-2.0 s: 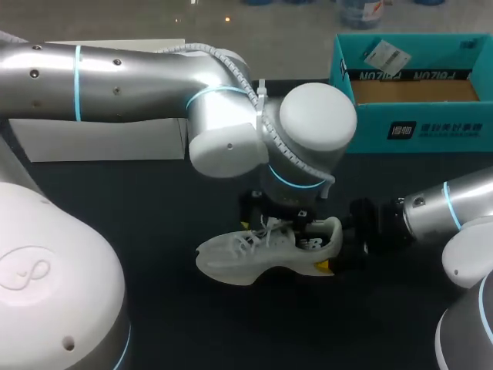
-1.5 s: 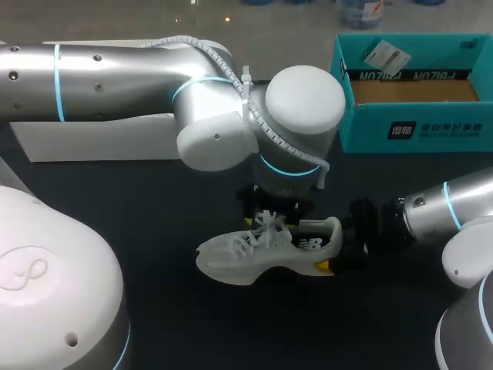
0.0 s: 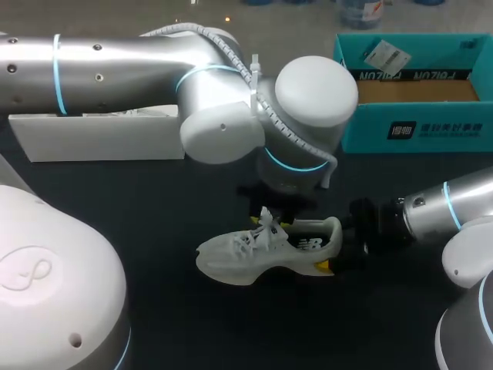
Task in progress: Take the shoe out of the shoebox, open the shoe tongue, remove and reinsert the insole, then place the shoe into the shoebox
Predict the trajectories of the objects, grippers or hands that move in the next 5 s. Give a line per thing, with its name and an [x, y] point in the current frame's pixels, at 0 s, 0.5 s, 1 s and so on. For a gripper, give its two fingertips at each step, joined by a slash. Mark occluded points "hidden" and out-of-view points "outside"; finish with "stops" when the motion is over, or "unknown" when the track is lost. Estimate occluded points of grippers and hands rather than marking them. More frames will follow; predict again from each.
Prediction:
robot's left gripper: [258, 220]/[278, 224] [253, 217]/[282, 223] [257, 219]/[275, 222] [263, 223]/[271, 224] [270, 220]/[272, 220] [250, 208]/[252, 208] [217, 218]/[219, 218] [204, 240]/[206, 240] [202, 244]/[211, 243] [200, 226]/[239, 226] [208, 194]/[244, 206]

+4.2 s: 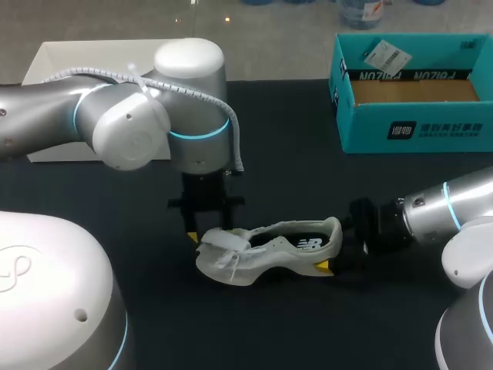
robot's left gripper: [200, 240]/[221, 239] [202, 213]/[242, 217] [213, 184]/[245, 201] [227, 173]/[242, 202] [249, 184]/[250, 195] [255, 187]/[255, 188] [285, 211]/[285, 212] [293, 237]/[293, 237] [298, 237]/[298, 237] [300, 245]/[300, 246] [288, 254]/[288, 254]

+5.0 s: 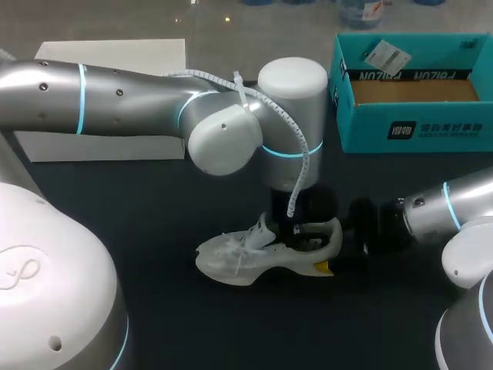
blue and black insole: [273, 251] [273, 251] [273, 250] [273, 249] [273, 248] [274, 243] [274, 238] [279, 234] [290, 232] [299, 230] [299, 230]
robot's left gripper: [288, 254]/[288, 254] [285, 259]/[285, 260] [285, 253]/[286, 265] [287, 253]/[287, 254] [289, 248]/[289, 250] [287, 239]/[288, 240] [281, 227]/[281, 228] [290, 223]/[290, 224] [310, 214]/[310, 215] [315, 212]/[316, 229] [310, 206]/[315, 234]

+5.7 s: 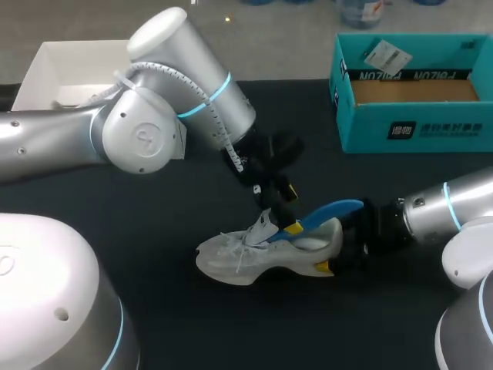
blue and black insole: [299, 230] [299, 230] [299, 230] [306, 224] [323, 207] [335, 170] [333, 170] [332, 162] [326, 163] [313, 167] [307, 165]
robot's left gripper: [294, 202]/[299, 230] [288, 212]/[291, 242] [295, 222]/[297, 238] [300, 232]/[300, 234] [315, 214]/[315, 217] [327, 181]/[327, 183] [323, 181]/[323, 183] [328, 171]/[329, 173] [326, 176]/[326, 177] [310, 171]/[311, 171] [302, 170]/[302, 171]

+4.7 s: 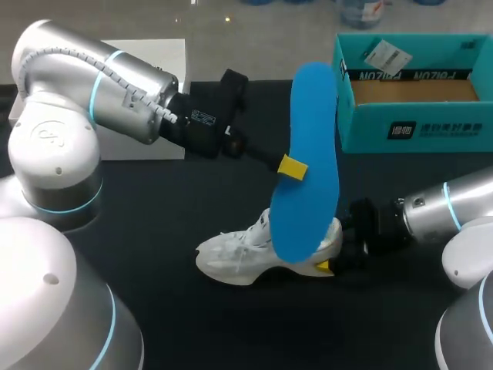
robot's left gripper: [304, 173]/[304, 173] [302, 173]/[302, 174] [298, 180]/[298, 181] stops
robot's right gripper: [318, 268]/[320, 239] [318, 268]/[320, 239] [318, 268]/[320, 239] [318, 269]/[320, 239] [319, 269]/[324, 238] [319, 255]/[324, 223] [321, 254]/[328, 221] stops

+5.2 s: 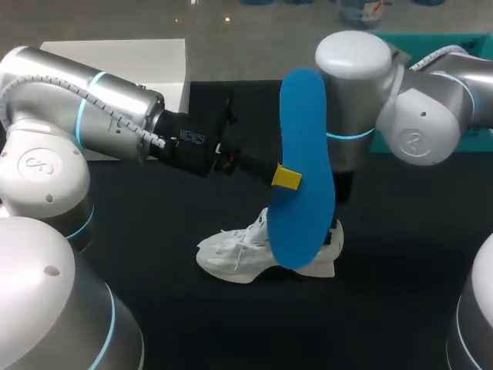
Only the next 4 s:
white sneaker: [270, 250] [270, 250] [270, 250] [269, 248] [267, 245] [270, 231] [275, 216] stops
robot's right gripper: [323, 247]/[328, 214] [308, 233]/[312, 201] [295, 235]/[298, 207] [293, 237]/[293, 230] [293, 235]/[294, 234] [296, 227]/[297, 226] [292, 224]/[293, 224] [291, 223]/[292, 223] [288, 227]/[289, 227]

